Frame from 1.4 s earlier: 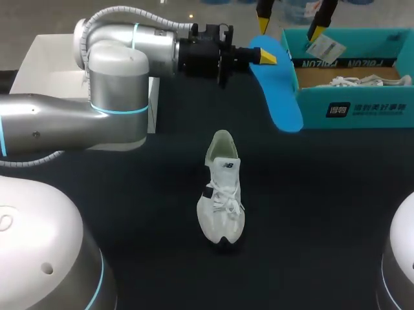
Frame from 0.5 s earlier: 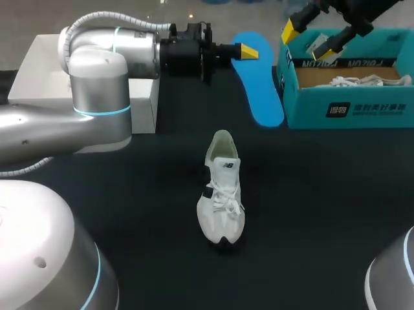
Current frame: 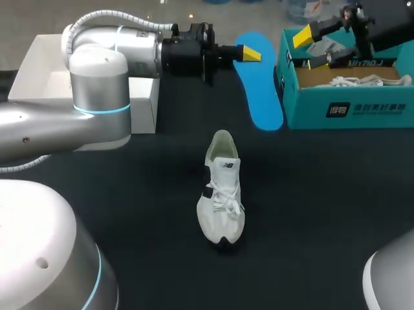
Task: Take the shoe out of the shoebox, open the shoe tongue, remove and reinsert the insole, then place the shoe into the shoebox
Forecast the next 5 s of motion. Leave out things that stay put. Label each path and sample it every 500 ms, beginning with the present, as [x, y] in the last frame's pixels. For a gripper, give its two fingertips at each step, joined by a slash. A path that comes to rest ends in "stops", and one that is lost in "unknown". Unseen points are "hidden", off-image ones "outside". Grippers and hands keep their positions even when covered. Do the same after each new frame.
blue and black insole: [258, 79] [255, 77] [252, 74] [250, 72] [248, 67] [247, 62] [248, 59] [249, 61] [250, 65] [252, 69] [261, 65]
robot's left gripper: [260, 61]/[260, 59] [255, 57]/[255, 55] [258, 58]/[258, 56] [251, 55]/[251, 53] [250, 54]/[250, 54] [251, 58]/[250, 59] [253, 57]/[253, 60] [253, 61]/[253, 64] [253, 64]/[253, 67] [256, 70]/[256, 73] [265, 67]/[265, 69]
robot's right gripper: [294, 46]/[308, 65] [304, 58]/[304, 81] [306, 60]/[303, 84] [306, 60]/[302, 85] [306, 60]/[303, 85] [306, 60]/[302, 84] [306, 60]/[302, 84] [306, 60]/[302, 85] [306, 60]/[302, 85] [303, 58]/[300, 82] [286, 59]/[285, 78]

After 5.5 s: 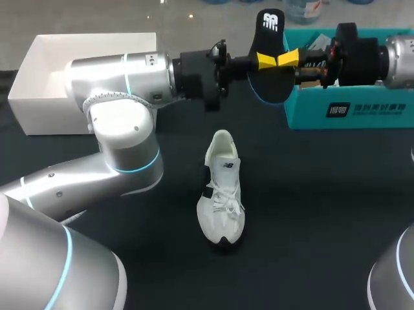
blue and black insole: [270, 60] [270, 57] [269, 56] [268, 55] [271, 51] [274, 47] [271, 41] [266, 33] [257, 31] [245, 33] [234, 38]
robot's left gripper: [274, 64]/[274, 66] [275, 60]/[274, 62] [273, 59]/[272, 61] [273, 59]/[271, 67] [248, 43]/[242, 71] [205, 54]/[195, 82] [169, 62]/[158, 86] [159, 58]/[147, 79] stops
robot's right gripper: [278, 63]/[277, 74] [276, 65]/[276, 74] [275, 67]/[275, 72] [275, 69]/[275, 70] [282, 65]/[281, 66] [283, 64]/[283, 65] [278, 58]/[278, 59] [275, 47]/[276, 48] [270, 45]/[270, 45] [251, 52]/[252, 52] [244, 53]/[244, 53]

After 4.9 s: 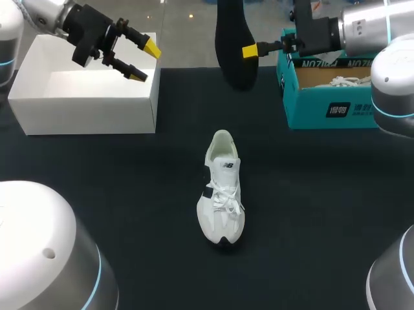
blue and black insole: [235, 35] [230, 49] [226, 74] [227, 86] [230, 96] [230, 110] [230, 111] [231, 108] [228, 105] [223, 102] [219, 98]
robot's right gripper: [243, 53]/[244, 53] [241, 62]/[242, 62] [233, 101]/[234, 101] [233, 108]/[233, 107] [237, 121]/[237, 121] [236, 133]/[237, 133] [235, 126]/[236, 126] [239, 122]/[240, 121] [236, 136]/[236, 136] [234, 138]/[235, 138] [225, 120]/[225, 120]

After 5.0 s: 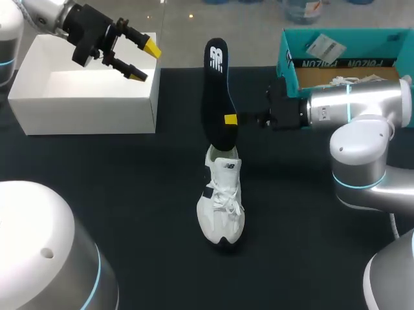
blue and black insole: [219, 98] [204, 114] [210, 105] [220, 116] [223, 131] [224, 140] [225, 143] [223, 142] [222, 147] [223, 161] [223, 161]
robot's right gripper: [225, 120]/[225, 120] [211, 134]/[211, 134] [216, 127]/[216, 127] [225, 138]/[226, 137] [228, 154]/[229, 154] [228, 162]/[229, 162] [225, 150]/[232, 144] [230, 138]/[231, 137] [228, 152]/[228, 152] [225, 155]/[229, 152] [228, 142]/[229, 141]

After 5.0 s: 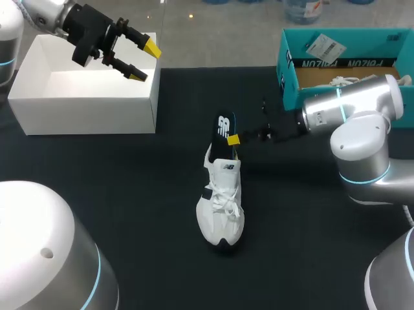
blue and black insole: [223, 161] [221, 172] [222, 177] [222, 180] [221, 187] [221, 189] [225, 187] stops
robot's right gripper: [228, 142]/[229, 141] [224, 153]/[225, 153] [223, 157]/[225, 157] [224, 143]/[226, 142] [223, 154]/[223, 154] [219, 158]/[221, 157] [212, 148]/[222, 144] [214, 137]/[225, 136] [223, 135]/[225, 135] [220, 137]/[220, 137] [223, 144]/[223, 144]

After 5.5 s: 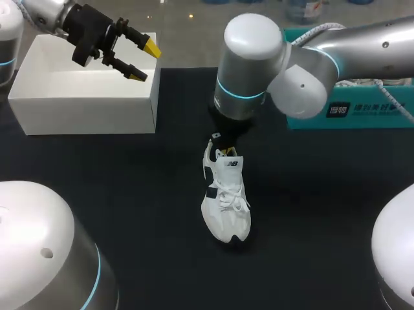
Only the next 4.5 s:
robot's right gripper: [223, 152]/[223, 152] [221, 164]/[221, 164] [222, 162]/[222, 162] [223, 167]/[223, 167] [229, 166]/[229, 166] [222, 168]/[229, 168] [210, 172]/[240, 169] [208, 172]/[241, 169] [205, 175]/[239, 171] [204, 178]/[239, 174]

